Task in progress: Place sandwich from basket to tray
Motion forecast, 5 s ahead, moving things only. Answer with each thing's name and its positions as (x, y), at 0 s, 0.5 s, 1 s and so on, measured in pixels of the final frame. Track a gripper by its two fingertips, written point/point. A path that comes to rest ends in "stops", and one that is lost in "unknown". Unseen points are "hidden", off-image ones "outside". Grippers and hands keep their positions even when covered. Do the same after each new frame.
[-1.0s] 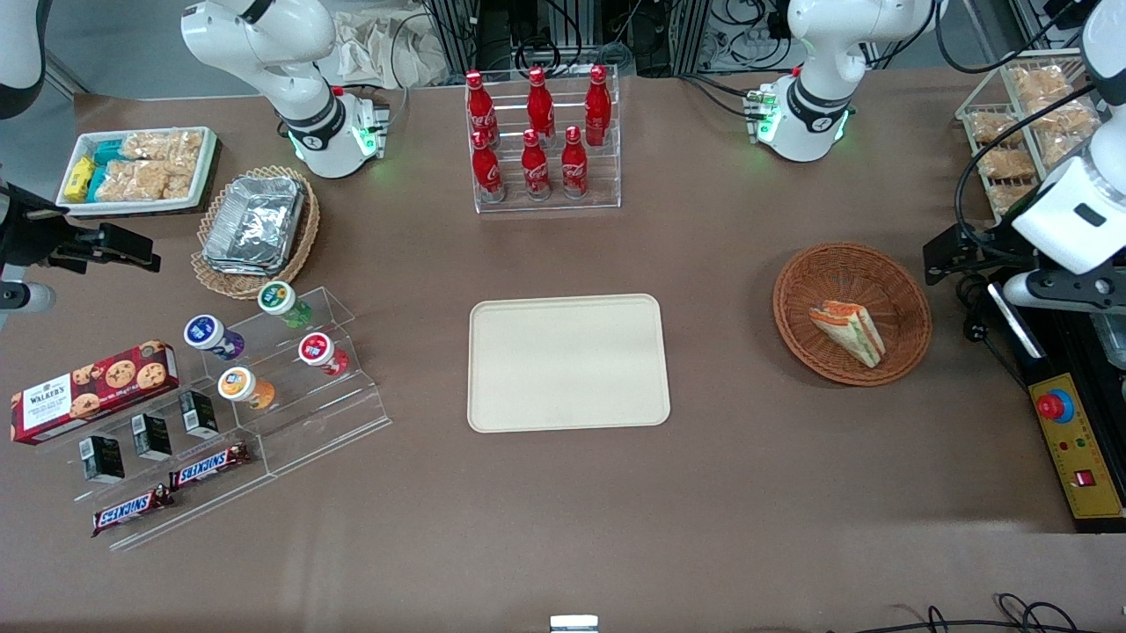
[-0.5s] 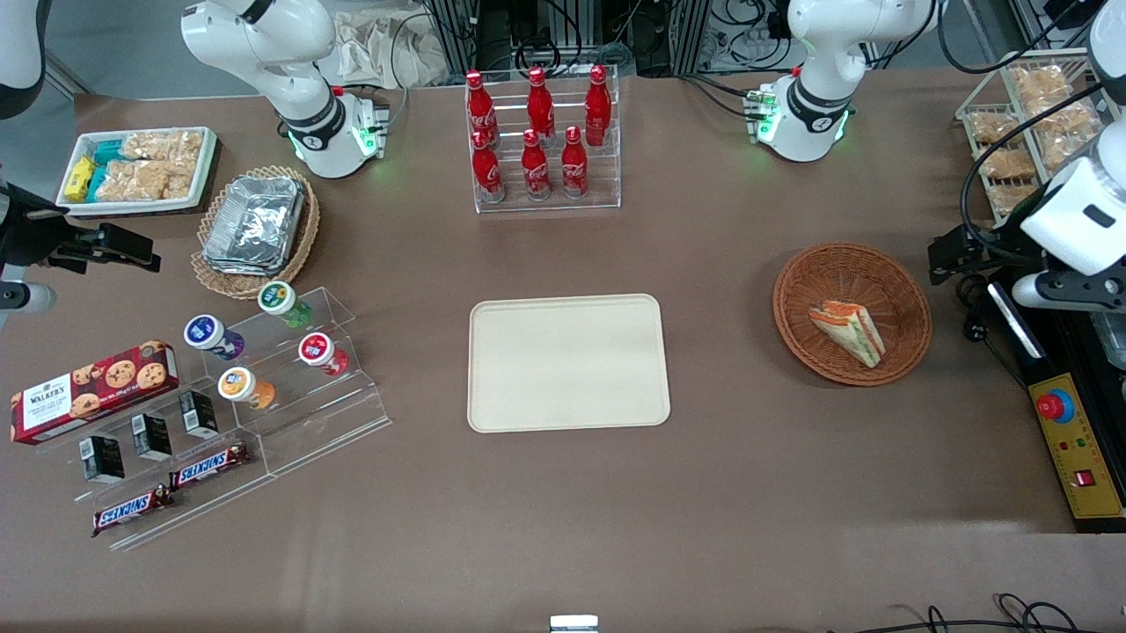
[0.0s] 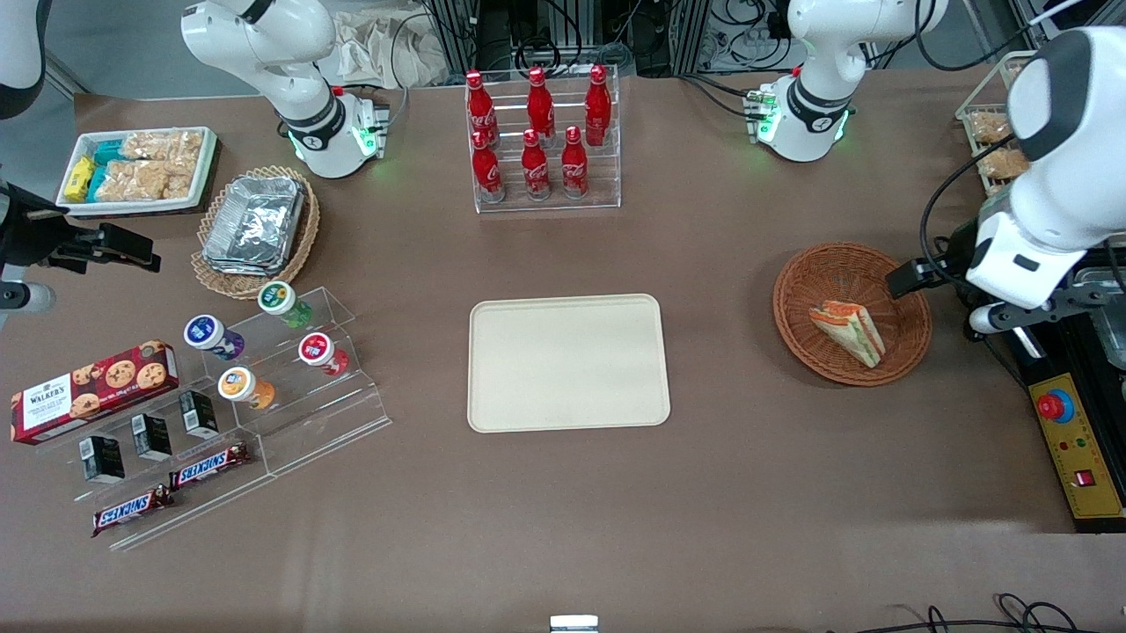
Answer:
triangular sandwich: (850, 331) (850, 331) (850, 331) (850, 331) (850, 331) (860, 330) (892, 321) (923, 297) (834, 285) (700, 302) (673, 335)
gripper: (893, 295)/(954, 279) (860, 311)/(896, 278) (845, 331)/(872, 293) (852, 347)/(874, 310) (847, 344)/(867, 312) (850, 338)/(858, 325) (894, 318)/(902, 311) (927, 280)/(941, 276) (827, 258)/(841, 259) (684, 276)/(696, 276) (633, 320)/(644, 320)

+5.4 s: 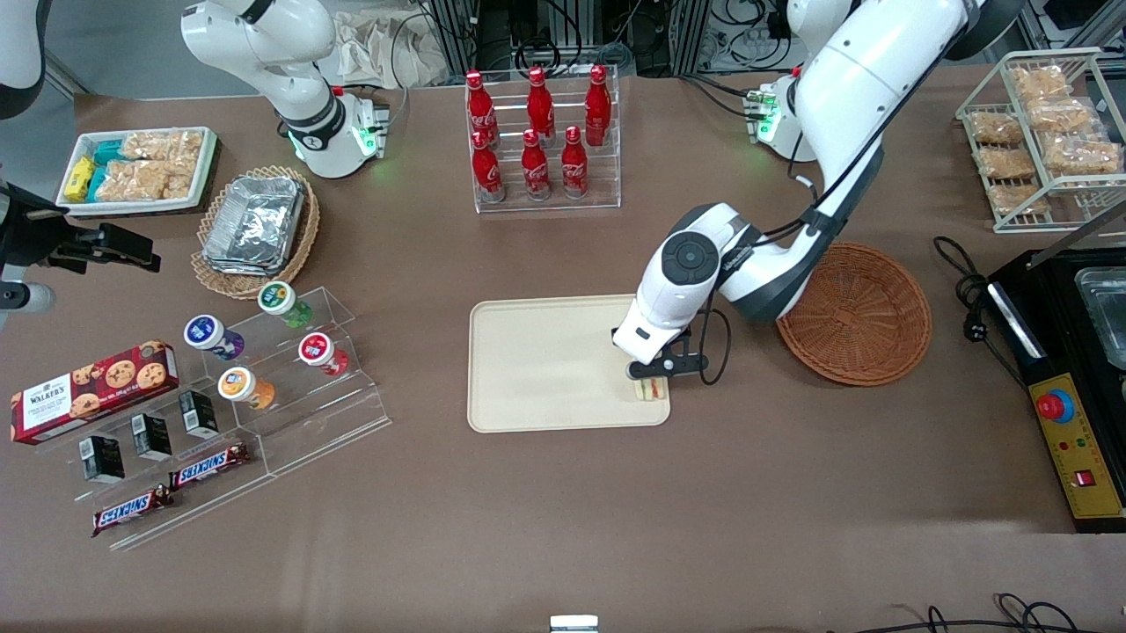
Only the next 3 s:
gripper: (636, 351)/(646, 350) (632, 359)/(647, 357) (628, 374)/(676, 364) (698, 348)/(757, 333) (811, 317)/(878, 315) (895, 311)/(964, 319) unknown

